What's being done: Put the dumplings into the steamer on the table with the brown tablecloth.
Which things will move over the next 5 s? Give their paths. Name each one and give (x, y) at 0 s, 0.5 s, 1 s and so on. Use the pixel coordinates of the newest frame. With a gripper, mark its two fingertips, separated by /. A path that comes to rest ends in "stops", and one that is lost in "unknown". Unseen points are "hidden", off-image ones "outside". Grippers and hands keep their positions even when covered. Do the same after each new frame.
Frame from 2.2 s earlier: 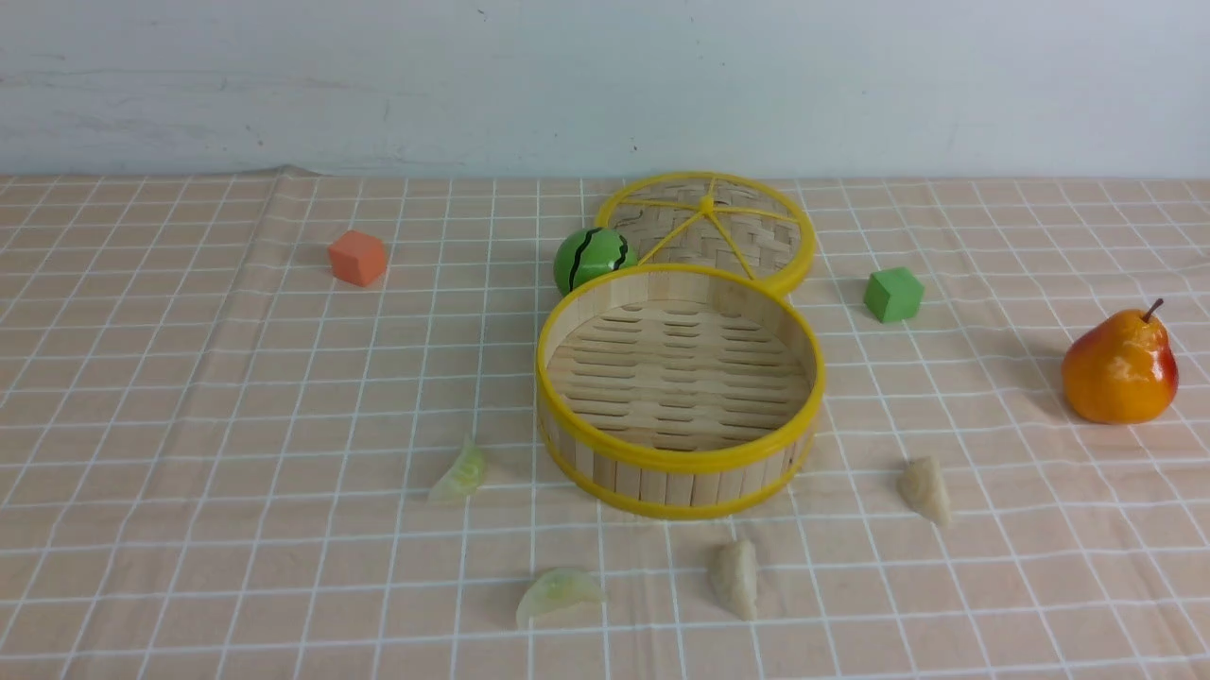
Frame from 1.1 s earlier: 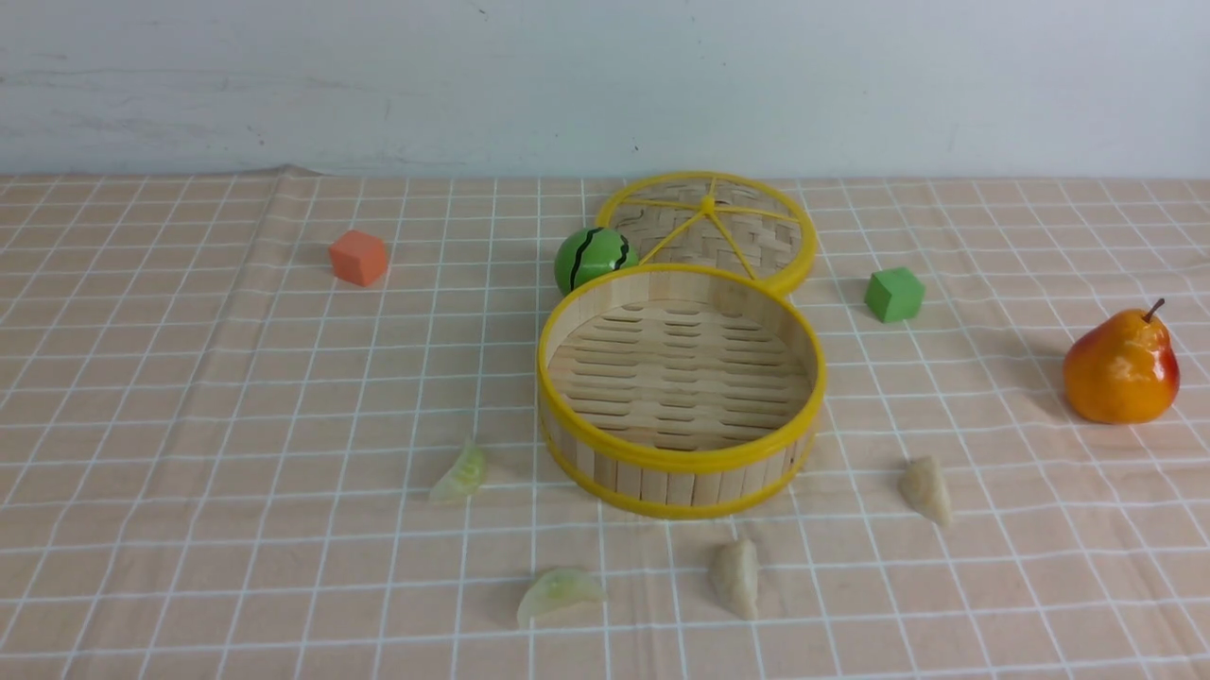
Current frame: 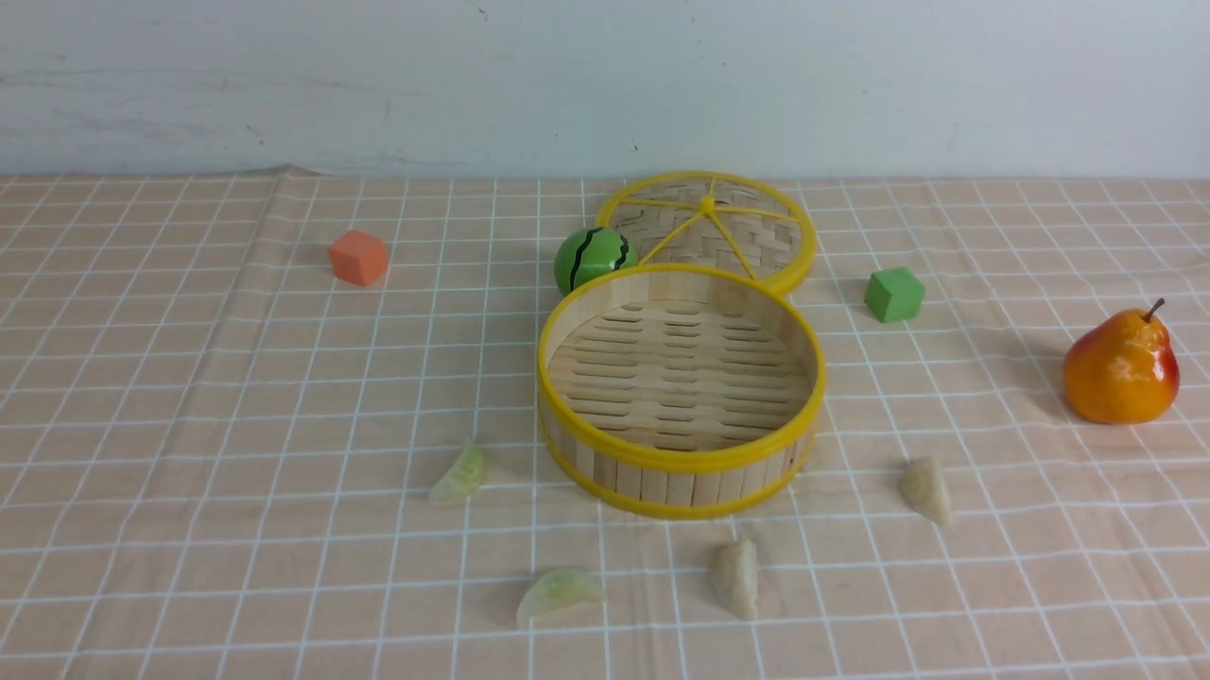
pale green dumpling: (459, 472) (459, 472) (459, 472) (459, 472) (459, 472) (459, 472) (459, 472) (487, 424) (604, 354) (717, 359) (717, 361)
robot's left gripper: outside outside (59, 660)/(32, 623) (89, 646)/(87, 621) (43, 586)/(43, 586) (289, 477)/(290, 477) (410, 448)/(486, 478) (465, 466)/(491, 475) (668, 307)/(699, 314) (722, 357)/(754, 361) (665, 166)/(774, 171)
robot's right gripper: outside outside outside outside outside (1163, 678)/(1165, 677) (1084, 620)/(1086, 618) (1093, 614)/(1096, 612) (1139, 594)/(1143, 590) outside outside

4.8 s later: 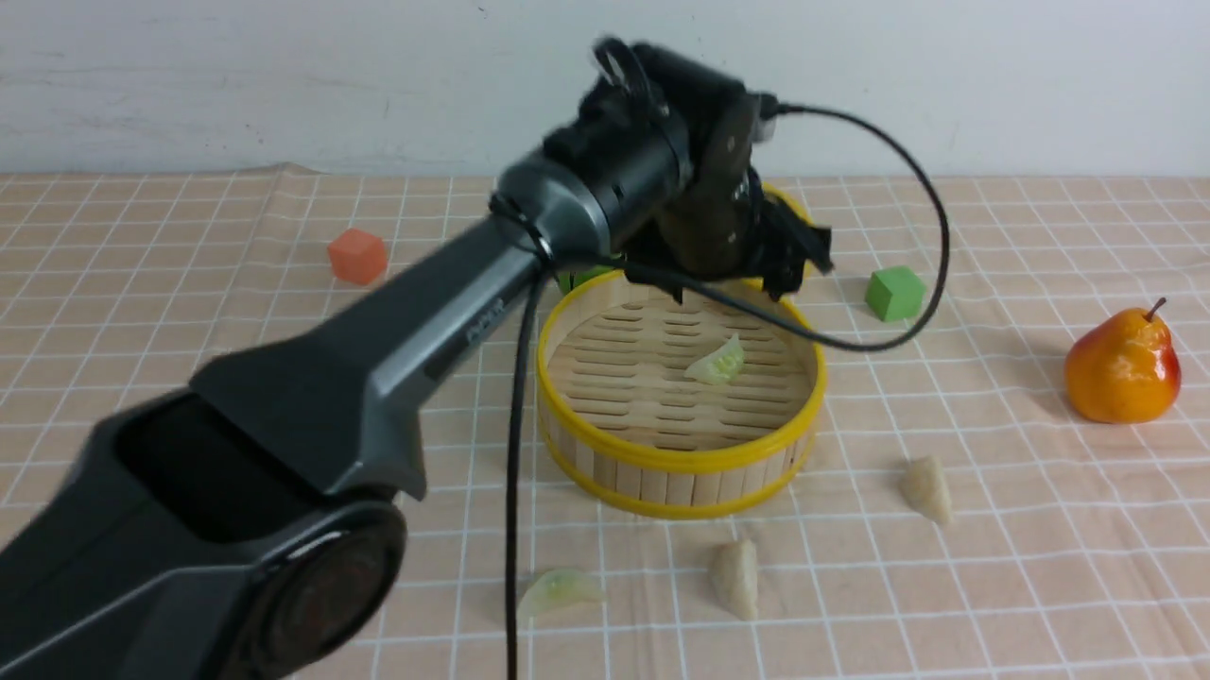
pale green dumpling: (558, 595) (558, 595) (558, 595) hidden (605, 341) (616, 351) (626, 362) (628, 365) (628, 365) hidden hidden
cream dumpling: (735, 576) (735, 576) (735, 576) (735, 576) (735, 576) (735, 576) (735, 576) (735, 576) (731, 557) (710, 460) (682, 417)
robot's left gripper: (691, 291)/(778, 296) (557, 280)/(653, 324) (515, 540)/(579, 602) (524, 558)/(549, 575) (600, 339)/(627, 347) (598, 344)/(654, 356) outside (62, 373)/(63, 373) outside outside outside
robot's right gripper: outside outside outside outside (1204, 567)/outside (1178, 576)/(1186, 570) (930, 529)/(937, 522) (742, 582)/(789, 553) (687, 583)/(748, 561) (714, 569)/(748, 556) (640, 377)/(672, 363)

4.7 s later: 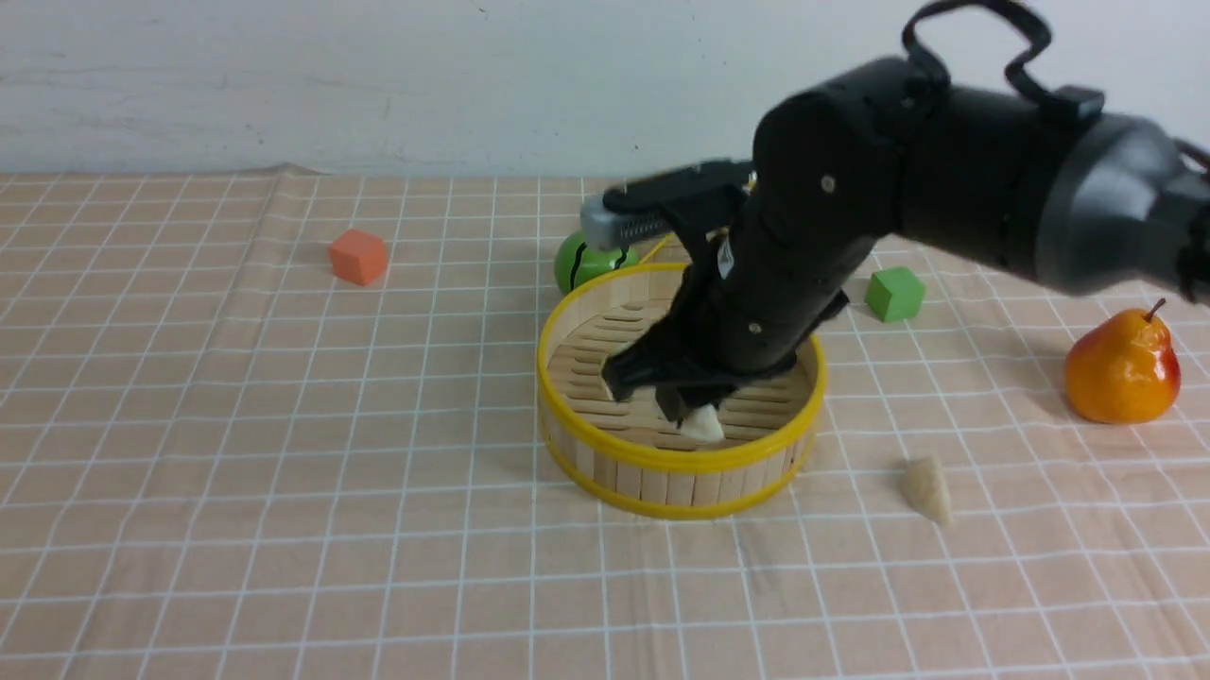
cream dumpling: (700, 416) (667, 418) (654, 418) stops
cream dumpling: (926, 489) (926, 489) (926, 489) (916, 470) (894, 428) (871, 386) (752, 397) (713, 401) stops
robot's right gripper: (669, 412)/(703, 398) (639, 426)/(669, 414) (658, 314)/(737, 270) (960, 450)/(1038, 431) (902, 481)/(971, 472) (922, 462)/(957, 455) (710, 381)/(740, 370) (680, 390)/(743, 366) (845, 136)/(867, 128) (1119, 184)/(1119, 184) (1185, 226)/(1186, 226)

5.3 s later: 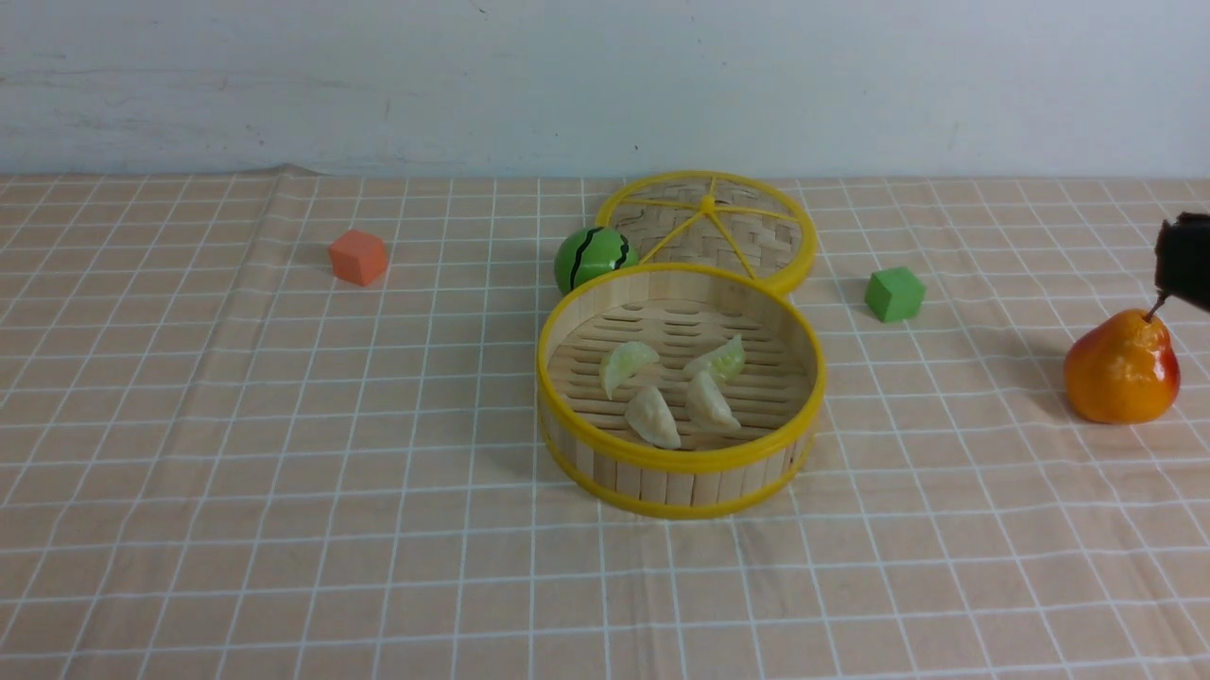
robot's left gripper: outside outside outside outside outside (8, 468)/(8, 468) outside outside outside stops
robot's right gripper: (1156, 247)/(1157, 247) outside outside outside outside outside stops

